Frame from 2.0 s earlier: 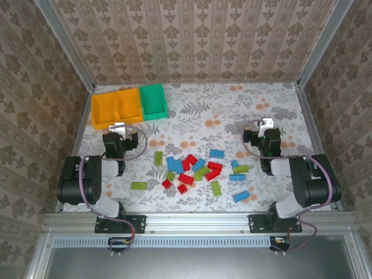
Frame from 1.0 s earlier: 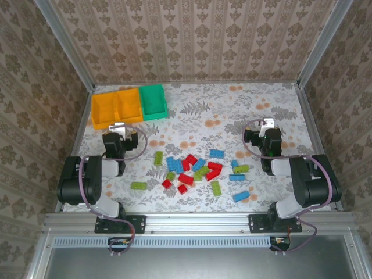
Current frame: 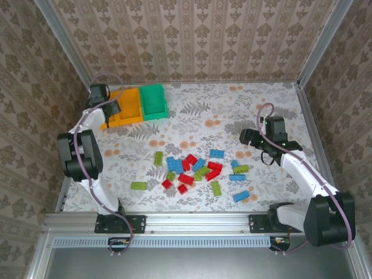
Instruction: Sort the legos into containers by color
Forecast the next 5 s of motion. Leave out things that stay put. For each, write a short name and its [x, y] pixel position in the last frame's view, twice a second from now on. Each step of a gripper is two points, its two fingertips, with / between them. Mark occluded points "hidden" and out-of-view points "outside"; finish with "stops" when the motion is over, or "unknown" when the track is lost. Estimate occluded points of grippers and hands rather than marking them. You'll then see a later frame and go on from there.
joined orange and green bins: [129, 106] [129, 106] [141, 105] [159, 108] [175, 115] [186, 121] stops
small blue lego brick: [235, 164] [235, 164] [235, 164] [235, 164] hidden hidden hidden hidden hidden hidden [212, 127]
robot's left gripper: [101, 112]/[114, 107] [111, 111]/[120, 107] [125, 108]/[128, 107] [149, 109]/[153, 109] [163, 116]/[167, 116] [171, 122]/[176, 121] [169, 127]/[181, 124] [164, 130]/[177, 128] [157, 135]/[171, 135] [147, 141]/[165, 141] [147, 151]/[162, 151]
robot's right gripper: [243, 135]/[259, 140] [239, 151]/[257, 155] [240, 153]/[258, 158] [234, 159]/[250, 161] [234, 161]/[248, 160] [231, 163]/[244, 160] [231, 165]/[243, 162] [232, 164]/[238, 163] [230, 150]/[234, 149] [211, 120]/[215, 120] [209, 124]/[216, 125]

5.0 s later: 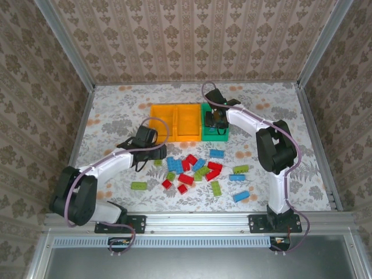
green lego brick: [158, 158] [158, 158] [158, 151] hidden [160, 120] hidden hidden [163, 123] stops
long blue lego brick: [241, 196] [241, 196] [241, 196] [241, 196] [241, 196] [241, 196] [243, 192] [245, 185] hidden [215, 125] [215, 129]
robot's left gripper: [147, 151]/[162, 151] [153, 157]/[161, 157] [155, 150]/[161, 150] [154, 115]/[159, 114] [156, 117]/[165, 116] [158, 117]/[176, 118] [154, 121]/[172, 122] [146, 131]/[165, 131] [139, 146]/[158, 144] [128, 166]/[147, 157] [127, 186]/[144, 172]
robot's right gripper: [209, 124]/[216, 125] [209, 124]/[222, 126] [225, 143]/[240, 147] [240, 166]/[255, 176] [238, 184]/[252, 196] [236, 192]/[247, 201] [238, 197]/[242, 200] [238, 162]/[242, 164] [222, 129]/[226, 129] [213, 123]/[217, 123] [207, 124]/[219, 124]

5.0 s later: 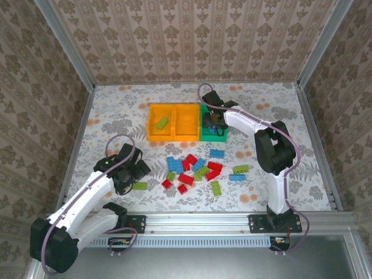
green lego brick: [138, 185] [138, 185] [138, 185] [138, 186] [138, 186] [139, 183] [144, 169] [145, 165] [146, 165] [145, 165] [144, 162]
robot's left gripper: [126, 186]/[144, 172] [133, 192]/[147, 175] [137, 194]/[148, 176] [136, 196]/[144, 181] [135, 196]/[141, 184] [136, 194]/[141, 185] [140, 164]/[146, 155] [137, 169]/[148, 158] [141, 168]/[154, 160] [140, 169]/[151, 163] [141, 168]/[147, 166]
robot's right gripper: [207, 124]/[219, 124] [205, 121]/[219, 122] [208, 122]/[223, 123] [212, 124]/[228, 125] [223, 132]/[240, 134] [231, 141]/[249, 144] [238, 148]/[256, 153] [239, 150]/[258, 155] stops

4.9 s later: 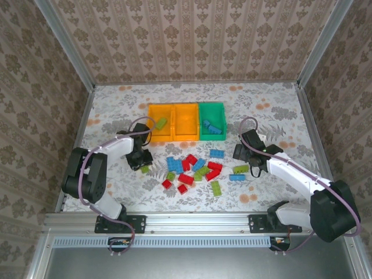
green lego brick: [144, 166] [148, 145] [159, 121] [164, 127] [163, 128] [163, 128] hidden hidden [163, 128] stops
green lego brick: [241, 169] [241, 169] [241, 169] [241, 169] [241, 169] [240, 168] [232, 158] [198, 135] [170, 117] [168, 123] [166, 128]
robot's left gripper: [141, 168]/[147, 166] [145, 147]/[151, 145] [155, 120]/[161, 119] [156, 119]/[167, 118] [159, 120]/[176, 120] [155, 125]/[172, 125] [152, 129]/[169, 128] [130, 142]/[149, 136] [129, 151]/[147, 144] [137, 156]/[156, 150] [149, 161]/[168, 156]
robot's right gripper: [240, 152]/[258, 158] [239, 153]/[257, 159] [233, 157]/[251, 162] [235, 166]/[252, 171] [232, 168]/[247, 175] [233, 167]/[243, 172] [234, 157]/[239, 159] [193, 127]/[197, 127] [164, 119]/[168, 120] [159, 118]/[168, 121] [180, 129]/[192, 132]

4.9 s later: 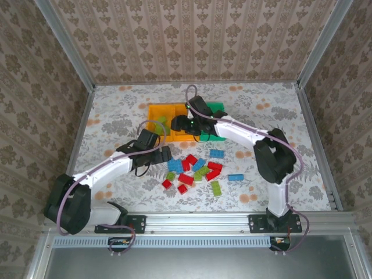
wide blue lego brick: [217, 153] hidden hidden hidden hidden hidden hidden hidden [210, 131] stops
robot's left gripper: [147, 159]/[166, 155] [155, 159]/[174, 155] stops
robot's right gripper: [173, 127]/[185, 130] [204, 149]/[218, 150] [209, 153]/[226, 154] [210, 154]/[223, 154] [210, 137]/[223, 139] [208, 125]/[220, 127] [208, 125]/[223, 127] [217, 140]/[233, 142] [227, 169]/[246, 170] [227, 178]/[246, 178] [229, 177]/[242, 177]

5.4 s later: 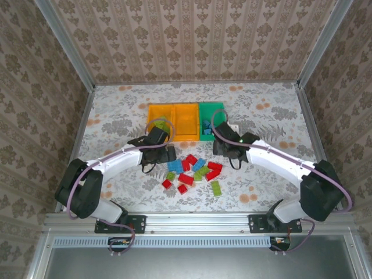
red lego brick: [215, 166] [215, 166] [215, 166] [215, 166] [215, 166] [215, 166] [215, 166] [209, 155] [194, 130] [188, 124] [187, 123]
robot's left gripper: [151, 159]/[170, 156] [148, 160]/[168, 156] [145, 161]/[165, 157] stops
robot's right gripper: [219, 148]/[233, 149] [211, 123]/[224, 125] [207, 120]/[220, 123] [205, 125]/[224, 128] [207, 157]/[227, 158] [207, 161]/[224, 165] [209, 163]/[221, 166] [204, 152]/[216, 153] [189, 126]/[201, 129] [184, 121]/[197, 125] [183, 120]/[197, 124]

